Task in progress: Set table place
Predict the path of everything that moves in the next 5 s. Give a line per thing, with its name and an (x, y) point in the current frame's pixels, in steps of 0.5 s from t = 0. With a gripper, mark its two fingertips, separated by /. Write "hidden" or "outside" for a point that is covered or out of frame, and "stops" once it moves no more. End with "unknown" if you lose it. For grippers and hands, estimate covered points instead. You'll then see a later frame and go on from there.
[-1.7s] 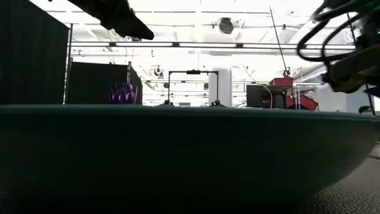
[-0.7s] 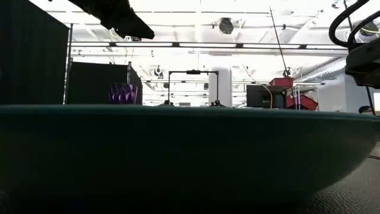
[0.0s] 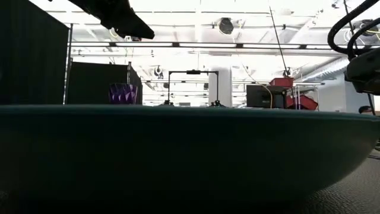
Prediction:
left gripper: (153, 37)/(152, 36) (154, 36)/(152, 35) (154, 35)/(152, 34) (152, 34)/(150, 34) (147, 33)/(145, 33) (116, 53)/(115, 53) (113, 83)/(119, 80) (116, 92)/(122, 89) (119, 92)/(124, 90) (114, 96)/(122, 96) (113, 97)/(123, 98)
right gripper: outside outside outside (345, 71)/(348, 72) (270, 83)/(272, 83) (257, 86)/(259, 86) stops

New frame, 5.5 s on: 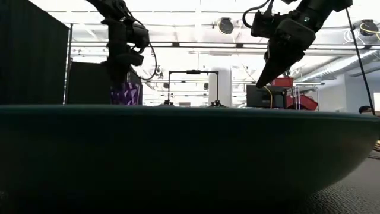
purple faceted plastic cup: (126, 106) (129, 106) (141, 97) (168, 73) (164, 75) (158, 75) (153, 76) (161, 38) (172, 9) (173, 1) (175, 1)
left gripper: (118, 94)/(125, 95) (122, 96)/(130, 95) (137, 93)/(142, 88) (167, 71)/(164, 65) (163, 72)/(166, 64) (160, 70)/(163, 63) (157, 68)/(160, 62) (161, 31)/(164, 23) (161, 5)/(164, 0) (161, 0)/(164, 0) (161, 0)/(165, 0)
right gripper: (257, 87)/(259, 87) (257, 87)/(259, 87) (240, 68)/(242, 68) (211, 26)/(213, 27) (197, 31)/(199, 31) (216, 36)/(218, 36) (236, 41)/(237, 40) (255, 56)/(257, 56) (214, 13)/(216, 12) (215, 11)/(220, 0) (220, 15)/(229, 0)

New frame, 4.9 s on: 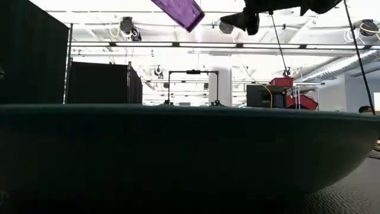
purple faceted plastic cup: (174, 2) (181, 0) (207, 0) (212, 14) (216, 25) stops
left gripper: (161, 0)/(165, 0) outside outside outside (204, 15)/(199, 21) (205, 16)/(200, 22) (205, 16)/(200, 22) (204, 17)/(200, 23) (203, 17)/(198, 24) (196, 12)/(190, 18) (183, 5)/(177, 9)
right gripper: (220, 19)/(229, 0) (218, 0)/(229, 0) (208, 2)/(214, 0) (203, 15)/(204, 0) (199, 26)/(196, 0) (198, 26)/(195, 0) (197, 28)/(195, 0) (196, 30)/(197, 4) (196, 31)/(198, 9) (196, 31)/(198, 10) (198, 33)/(199, 14)

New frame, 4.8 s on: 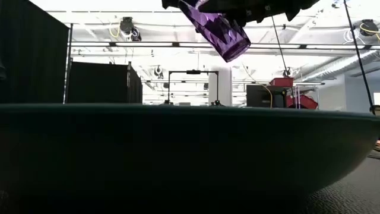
purple faceted plastic cup: (215, 25) (217, 30) (221, 36) (233, 47) (238, 51) (255, 61) (248, 73) (232, 83) (222, 85) stops
left gripper: (191, 6)/(183, 12) (172, 2)/(168, 3) (164, 10)/(165, 6) (162, 13)/(164, 7) stops
right gripper: (196, 30)/(198, 9) (201, 37)/(200, 21) (208, 42)/(204, 25) (216, 54)/(218, 34) (218, 57)/(223, 37) (234, 66)/(240, 45) (225, 77)/(231, 57) (211, 88)/(216, 69) (201, 91)/(206, 70) (199, 90)/(204, 68) (198, 89)/(203, 67)

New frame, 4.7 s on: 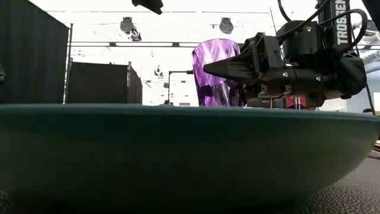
purple faceted plastic cup: (221, 84) (222, 83) (222, 82) (223, 80) (225, 80) (225, 79) (226, 79) (233, 75) (239, 78) stops
right gripper: (198, 90)/(203, 68) (197, 89)/(203, 67) (196, 87)/(204, 65) (195, 86)/(204, 64) (195, 85)/(206, 65) (196, 83)/(208, 62) (197, 79)/(210, 56) (211, 76)/(223, 51) (220, 83)/(230, 61) (221, 89)/(230, 70) (222, 88)/(231, 65)

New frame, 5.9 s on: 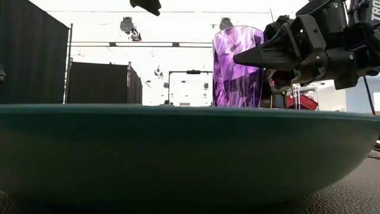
purple faceted plastic cup: (237, 73) (235, 73) (235, 75) (237, 78) (237, 82) (238, 83) (239, 79) stops
right gripper: (223, 84)/(233, 58) (219, 83)/(229, 57) (219, 84)/(228, 61) (220, 85)/(229, 66) (220, 86)/(230, 70) (219, 85)/(229, 69) (221, 82)/(232, 64) (222, 80)/(235, 59) stops

